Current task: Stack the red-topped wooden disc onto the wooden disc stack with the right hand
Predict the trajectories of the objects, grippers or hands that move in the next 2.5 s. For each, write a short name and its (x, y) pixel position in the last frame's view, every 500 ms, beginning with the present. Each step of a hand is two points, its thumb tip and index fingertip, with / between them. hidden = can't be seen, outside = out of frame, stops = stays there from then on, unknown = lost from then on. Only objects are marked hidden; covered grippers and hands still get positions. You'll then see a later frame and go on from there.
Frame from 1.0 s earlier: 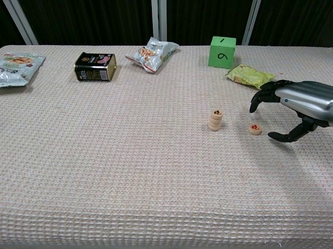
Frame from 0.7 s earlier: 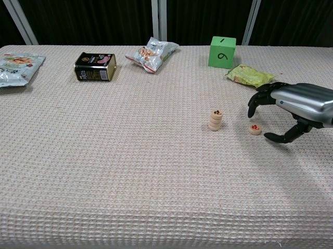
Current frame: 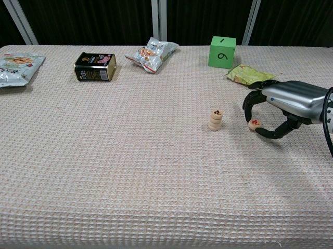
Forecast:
red-topped wooden disc: (255, 125) (231, 98) (222, 105) (219, 108) stops
silver and black robot hand: (256, 130)/(249, 121) (233, 104)/(225, 96) (224, 111)/(216, 103) (221, 113)/(213, 105) (223, 105)/(210, 94) (295, 75)/(275, 52)

